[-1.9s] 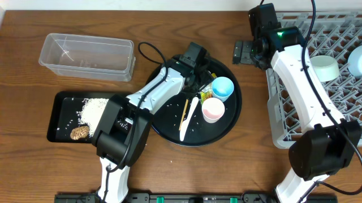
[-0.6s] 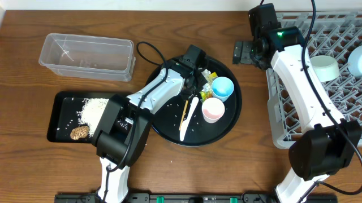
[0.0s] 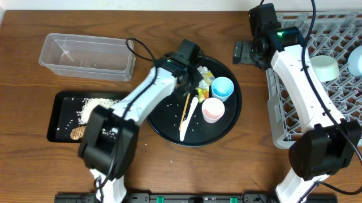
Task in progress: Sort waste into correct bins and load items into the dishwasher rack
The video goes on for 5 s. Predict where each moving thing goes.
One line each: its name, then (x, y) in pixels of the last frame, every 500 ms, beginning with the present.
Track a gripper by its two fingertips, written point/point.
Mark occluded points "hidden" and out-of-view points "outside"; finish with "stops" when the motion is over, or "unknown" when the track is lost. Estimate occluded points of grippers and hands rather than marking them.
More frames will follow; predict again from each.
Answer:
yellow snack wrapper: (205, 84) (176, 64) (128, 41) (99, 43) (98, 63) stops
left gripper: (200, 81)/(197, 85) (168, 62)/(166, 66) (122, 39)/(120, 44) (96, 41)/(94, 46) (99, 45)/(87, 63) (136, 46)/(125, 64) (173, 48)/(164, 65) (193, 60)/(182, 73) (210, 74)/(195, 82) (211, 79)/(196, 85) (212, 82)/(197, 88)

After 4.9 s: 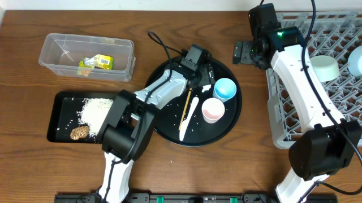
crumpled white tissue: (205, 83) (205, 84) (206, 84) (206, 82) (206, 80) hidden hidden hidden hidden (204, 73) (167, 60)
left gripper: (212, 82)/(196, 88) (210, 82)/(199, 87) (207, 82)/(201, 86) (205, 79)/(198, 83) (204, 76)/(195, 81) (215, 84)/(200, 90) (214, 83)/(200, 88) (211, 80)/(201, 85) (209, 78)/(201, 82) (206, 75)/(201, 79) (169, 62)/(164, 67)

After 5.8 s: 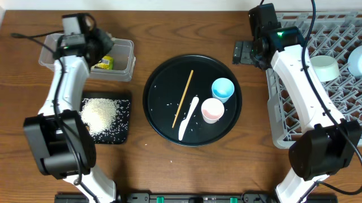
crumpled white tissue: (106, 39) hidden hidden hidden (86, 51) stops
left gripper: (110, 41)/(105, 48) (107, 46)/(94, 61) (100, 54)/(85, 69) (86, 83)/(77, 99) (86, 102)/(81, 118) (107, 107)/(101, 121) (127, 112)/(121, 124) (162, 110)/(159, 122) (198, 101)/(195, 115) (207, 102)/(204, 114) (207, 104)/(204, 113)
right gripper: (236, 43)/(234, 62) (236, 43)/(234, 62) (236, 43)/(234, 62) (236, 43)/(234, 62) (245, 44)/(243, 63) (269, 46)/(264, 65) (292, 48)/(285, 67) (334, 56)/(321, 77) (337, 71)/(322, 89) (330, 74)/(315, 93) (326, 77)/(312, 96)

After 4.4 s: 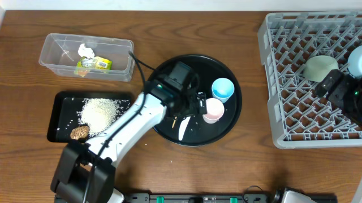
pink cup: (213, 110) (212, 110) (211, 109) (212, 104) (212, 92) (214, 77) (218, 76) (221, 71) (227, 64) (222, 57) (217, 53)
left gripper: (206, 101)/(204, 114) (207, 103)/(204, 113) (208, 105)/(204, 112) (205, 102)/(201, 109) (203, 92)/(198, 101) (203, 79)/(195, 90) (207, 79)/(200, 89) (211, 75)/(203, 85) (212, 67)/(207, 78) (205, 60)/(202, 72) (201, 57)/(198, 68)
right gripper: (331, 74)/(316, 92) (327, 76)/(313, 95) (322, 79)/(310, 98) (297, 85)/(291, 96) (275, 87)/(274, 94) (263, 82)/(259, 94) (262, 74)/(255, 90) (260, 65)/(252, 83) (257, 52)/(249, 75) (252, 43)/(243, 68) (237, 44)/(230, 69)

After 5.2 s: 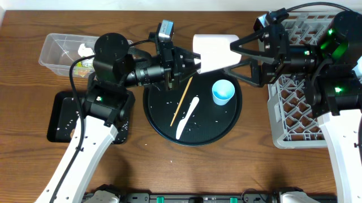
pink cup: (217, 53) (220, 55) (220, 56) (220, 56) (219, 55) (221, 49) (232, 43) (252, 31) (273, 19) (293, 15) (308, 37)
left gripper: (200, 56)/(198, 68) (203, 58)/(201, 70) (203, 59)/(201, 70) (203, 59)/(201, 70) (202, 58)/(201, 70) (204, 55)/(209, 74) (215, 60)/(212, 73) (213, 63)/(209, 75) (212, 65)/(207, 77) stops
right gripper: (230, 46)/(225, 70) (230, 44)/(230, 70) (229, 44)/(232, 69) (228, 45)/(234, 68) (228, 44)/(234, 67) (230, 39)/(238, 60) (243, 32)/(248, 54) (263, 22)/(267, 45) (283, 13)/(286, 36) (303, 11)/(305, 33) (314, 31)/(319, 51)

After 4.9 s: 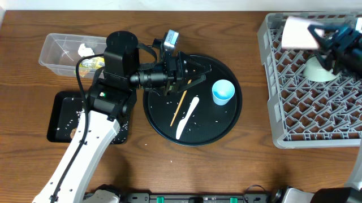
pink cup: (302, 34) (331, 51) (345, 75) (351, 89) (352, 95) (354, 101) stops
left gripper: (211, 68)/(206, 78) (210, 70)/(205, 80) (210, 73)/(204, 83) (210, 76)/(203, 85) (209, 78)/(203, 86) (209, 80)/(202, 88) (210, 86)/(204, 95) (212, 88)/(207, 98) (217, 88)/(214, 99) (222, 90)/(217, 101) (221, 92)/(216, 102)
right gripper: (309, 28)/(315, 50) (334, 42)/(338, 58) (344, 62)/(354, 77) (348, 72)/(360, 86) (350, 74)/(361, 87) (351, 77)/(361, 88) (326, 46)/(331, 59) (306, 39)/(312, 51) (298, 49)/(303, 60) (295, 58)/(299, 68) (293, 61)/(298, 71)

